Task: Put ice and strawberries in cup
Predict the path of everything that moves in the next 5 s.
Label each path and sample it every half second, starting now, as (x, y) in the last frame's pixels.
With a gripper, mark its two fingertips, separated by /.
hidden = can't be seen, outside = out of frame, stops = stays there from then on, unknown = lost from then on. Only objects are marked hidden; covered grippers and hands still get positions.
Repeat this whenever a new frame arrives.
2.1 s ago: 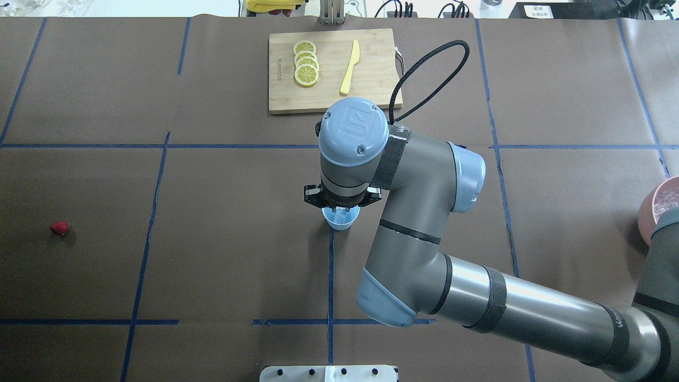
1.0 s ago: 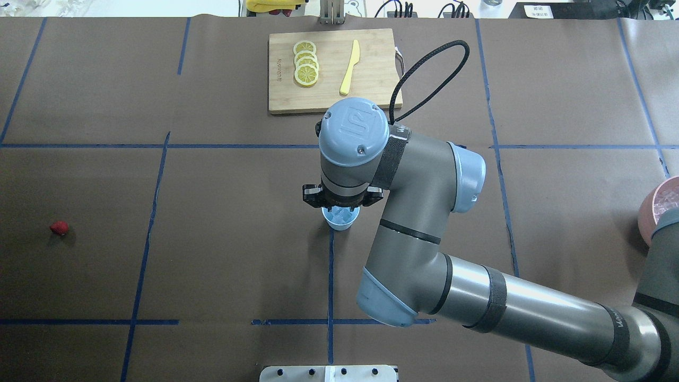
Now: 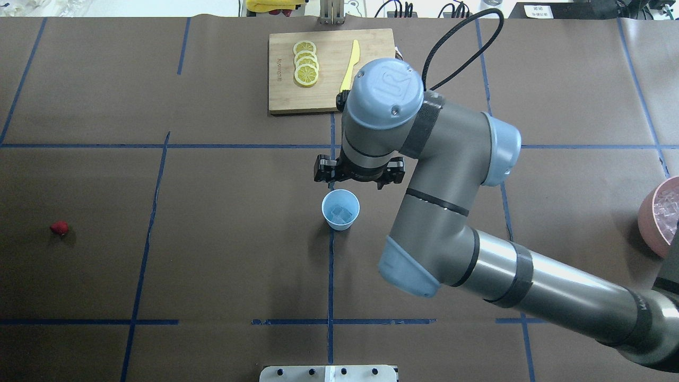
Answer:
robot's left gripper: outside outside outside/(10, 184) (22, 208)/(62, 205) (36, 222)/(76, 220) (44, 220)/(82, 218) (47, 220)/(84, 218) (44, 223)/(81, 221) (41, 225)/(78, 223) (39, 228)/(75, 226) (48, 228)/(72, 226)
robot's right gripper: (335, 184)/(379, 185) (440, 155)/(485, 154) (539, 147)/(583, 139) (597, 146)/(640, 136) (624, 143)/(666, 133) stops

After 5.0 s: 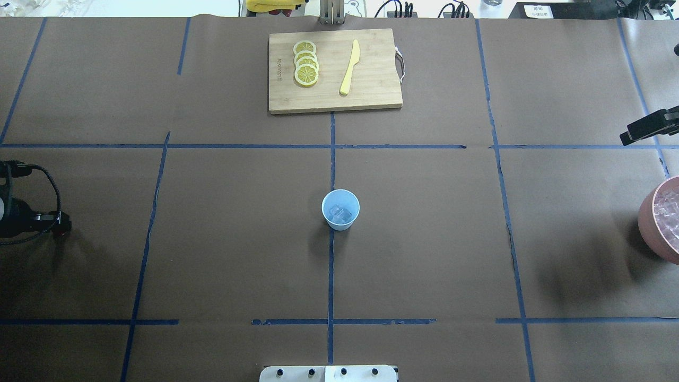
red strawberry: (59, 228) (61, 228) (86, 208) (169, 197) (259, 196) (325, 198) (337, 209) (344, 214) stops
robot's left gripper: (48, 228)/(73, 226) (58, 228)/(72, 227) (75, 212)/(90, 210) (163, 189)/(180, 187) (257, 200)/(273, 197) (316, 203)/(331, 199) (332, 213)/(346, 209) (326, 213)/(360, 205) (283, 185)/(328, 178) (171, 158)/(218, 163) (56, 130)/(101, 143)
robot's right gripper: (623, 141)/(665, 131) (623, 140)/(665, 131) (643, 139)/outside outside outside outside outside outside outside outside outside

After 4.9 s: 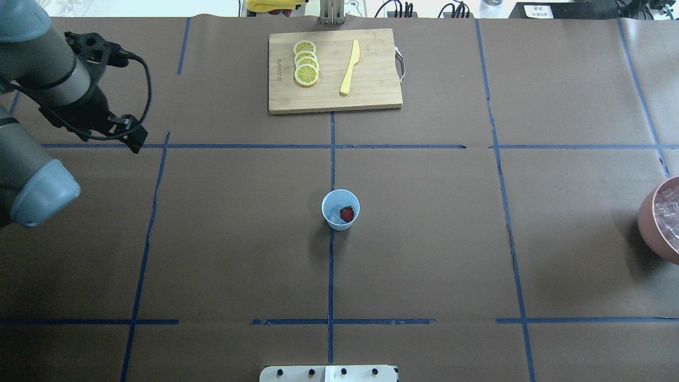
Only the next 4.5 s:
robot's left gripper: (90, 138)/(136, 150) outside/(12, 133) outside outside outside outside outside outside stops

